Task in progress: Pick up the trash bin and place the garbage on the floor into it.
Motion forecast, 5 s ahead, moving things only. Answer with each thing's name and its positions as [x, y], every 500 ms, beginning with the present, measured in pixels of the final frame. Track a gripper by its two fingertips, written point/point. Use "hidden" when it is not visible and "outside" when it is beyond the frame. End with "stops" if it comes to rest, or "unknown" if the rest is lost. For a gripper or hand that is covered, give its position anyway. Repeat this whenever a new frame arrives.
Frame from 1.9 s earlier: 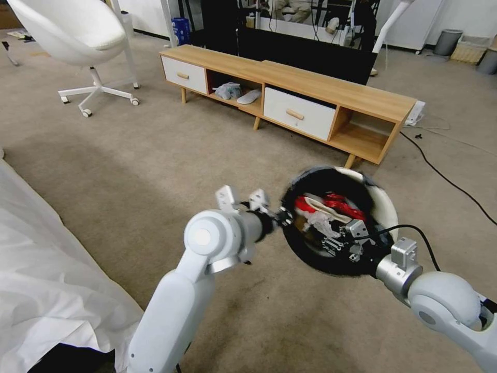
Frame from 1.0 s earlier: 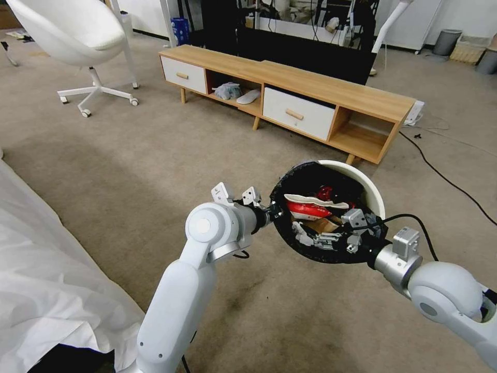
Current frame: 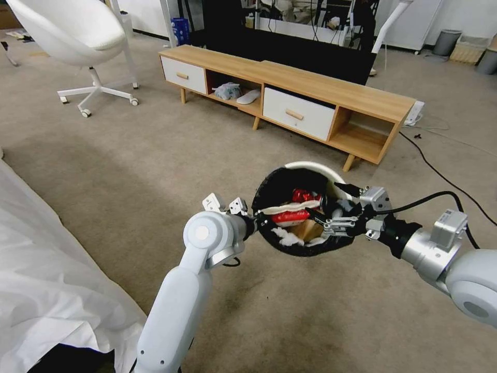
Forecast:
white trash bin with black liner: [305, 209] [292, 216] [299, 204] [306, 191] [323, 195] [334, 208] [333, 212] stops
plastic bottle with green label: hidden hidden hidden hidden hidden hidden hidden hidden hidden [491, 242] [451, 220]
robot's left gripper: [267, 221]/[267, 221] [255, 229]/[255, 229] [251, 222]/[251, 222] [256, 194]/[256, 194] [278, 193]/[279, 193] [288, 202]/[288, 202] stops
robot's right gripper: [338, 185]/[309, 209] [342, 168]/[310, 191] [389, 136]/[349, 153] [468, 140]/[415, 151] outside outside outside outside outside outside outside

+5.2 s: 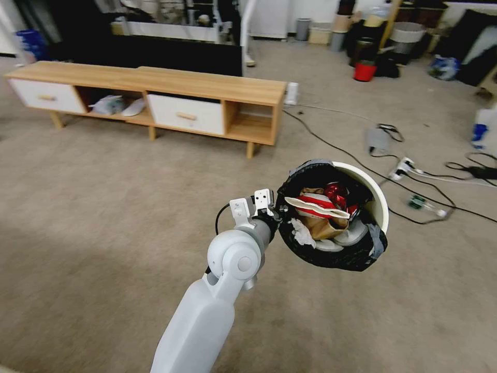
white trash bin with black liner: [332, 215] [330, 214] [326, 214] [326, 218] [324, 218] [319, 215] [317, 214] stops
plastic bottle with green label: [424, 205] [407, 198] [407, 197] [388, 201] [376, 193] [381, 190] [382, 190] [383, 192] [382, 199] [376, 216] [367, 235]
robot's left gripper: [287, 204]/[287, 204] [285, 204]/[285, 204] [282, 204]/[282, 204] [281, 208]/[281, 208] [279, 208]/[279, 208] [275, 206]/[275, 206] [272, 205]/[272, 205] stops

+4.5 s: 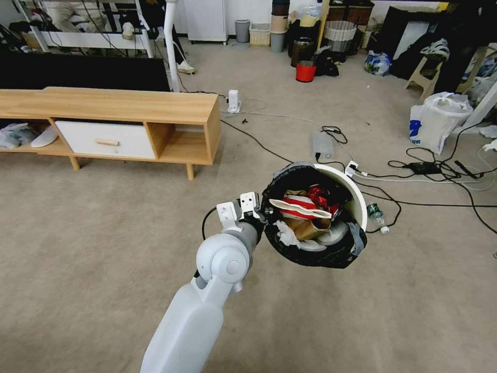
white trash bin with black liner: [315, 215] [314, 215] [313, 214] [312, 214] [312, 215] [312, 216] [308, 216] [304, 216] [298, 219] [292, 223] [288, 224]
plastic bottle with green label: [376, 216] [367, 235] [362, 255] [368, 280] [379, 309] [394, 341] [398, 349] stops
robot's left gripper: [272, 207]/[272, 206] [271, 206]/[271, 206] [271, 206]/[271, 206] [270, 206]/[270, 206] [269, 207]/[270, 207] [269, 208]/[269, 208] [268, 208]/[268, 208] [262, 208]/[263, 208] [257, 212]/[257, 212] [253, 217]/[253, 217] [249, 220]/[249, 220]
robot's right gripper: outside outside outside outside outside outside/[495, 227] outside/[474, 235] [485, 274]/[424, 269] [470, 308]/[416, 300] [454, 320]/[407, 315] [445, 330]/[402, 324]

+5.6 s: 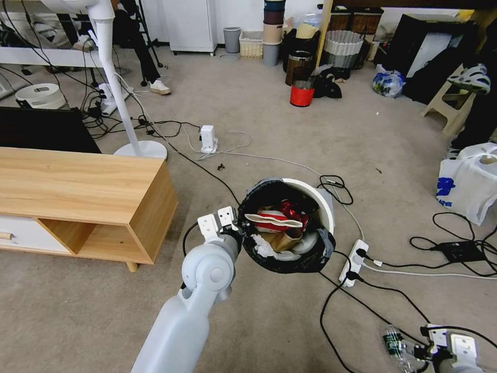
white trash bin with black liner: [286, 225] [282, 227] [277, 229] [275, 229] [274, 228] [273, 227] [274, 226] [274, 226] [274, 225] [272, 228] [269, 233]
plastic bottle with green label: [398, 350] [398, 350] [398, 350] [397, 350] [397, 350] [397, 350] [396, 351] [395, 352] [392, 349] [391, 333] [392, 311]
robot's left gripper: [246, 222]/[247, 222] [241, 222]/[241, 222] [238, 226]/[239, 226] [234, 226]/[235, 226] [231, 226]/[231, 226] [236, 222]/[237, 222] [238, 222]/[238, 222] [235, 223]/[235, 223] [236, 223]/[236, 223] stops
robot's right gripper: [439, 346]/[399, 338] [419, 352]/[381, 345] [409, 351]/[373, 344] [401, 353]/[366, 345] [397, 349]/[363, 342] [416, 345]/[379, 338] [415, 340]/[379, 334] [411, 348]/[377, 343] [408, 345]/[378, 341] [396, 342]/[385, 341] [395, 327]/[388, 326]

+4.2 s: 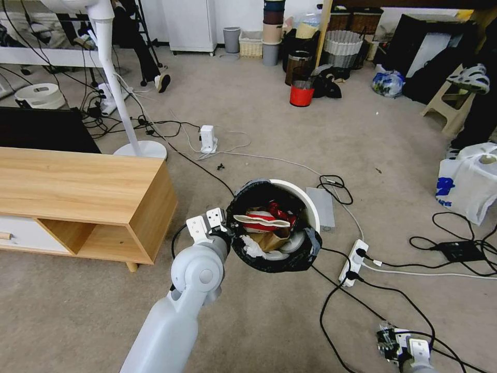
white trash bin with black liner: [274, 225] [271, 230] [268, 235] [265, 240] [284, 247] [302, 253] [313, 256] [318, 257] [328, 257] [335, 256] [335, 258]
plastic bottle with green label: [391, 347] [391, 325] [392, 303] [393, 281] [374, 247] [354, 213] [340, 193] [329, 184] [323, 199] [320, 211] [323, 219]
robot's left gripper: [236, 223]/[236, 223] [239, 224]/[239, 224] [234, 227]/[234, 227] [227, 236]/[228, 236] [242, 254]/[243, 254] [264, 258]/[264, 258] [274, 258]/[274, 258] [276, 258]/[276, 258] [287, 258]/[287, 258] stops
robot's right gripper: [402, 344]/[380, 341] [393, 340]/[386, 339] [399, 310]/[393, 309] [391, 266]/[384, 266] [378, 223]/[370, 224] [355, 193]/[348, 195] [337, 178]/[330, 181] [330, 171]/[322, 175] [322, 193]/[316, 197] [320, 205]/[314, 209] [322, 216]/[316, 220]

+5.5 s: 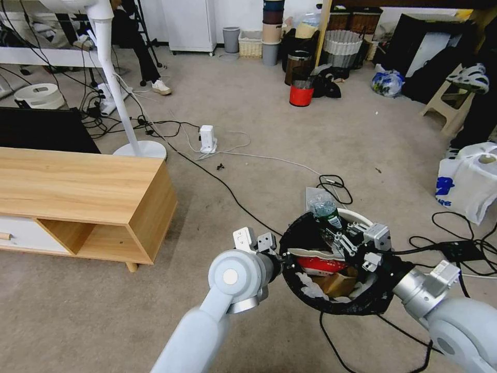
white trash bin with black liner: [337, 261] [341, 264] [340, 264] [339, 261] [338, 259] [338, 260] [337, 259] [332, 254] [326, 249] [315, 245] [287, 251]
plastic bottle with green label: [328, 222] [332, 220] [334, 226] [337, 229] [335, 229] [328, 228] [325, 230] [317, 229] [309, 228] [297, 229] [270, 236]
robot's left gripper: [292, 260]/[292, 260] [296, 263]/[296, 263] [295, 258]/[295, 258] [295, 257]/[295, 257] [296, 256]/[296, 256] [297, 254]/[297, 254] [295, 252]/[295, 252] [289, 253]/[289, 253] [283, 252]/[283, 252] [276, 248]/[276, 248] [250, 256]/[250, 256]
robot's right gripper: [327, 216]/[322, 220] [332, 211]/[326, 214] [333, 218]/[328, 222] [337, 223]/[333, 226] [336, 222]/[330, 227] [341, 220]/[320, 237] [340, 218]/[317, 239] [337, 210]/[313, 233] [331, 207]/[307, 230] [328, 207]/[304, 228] [345, 183]/[318, 199]

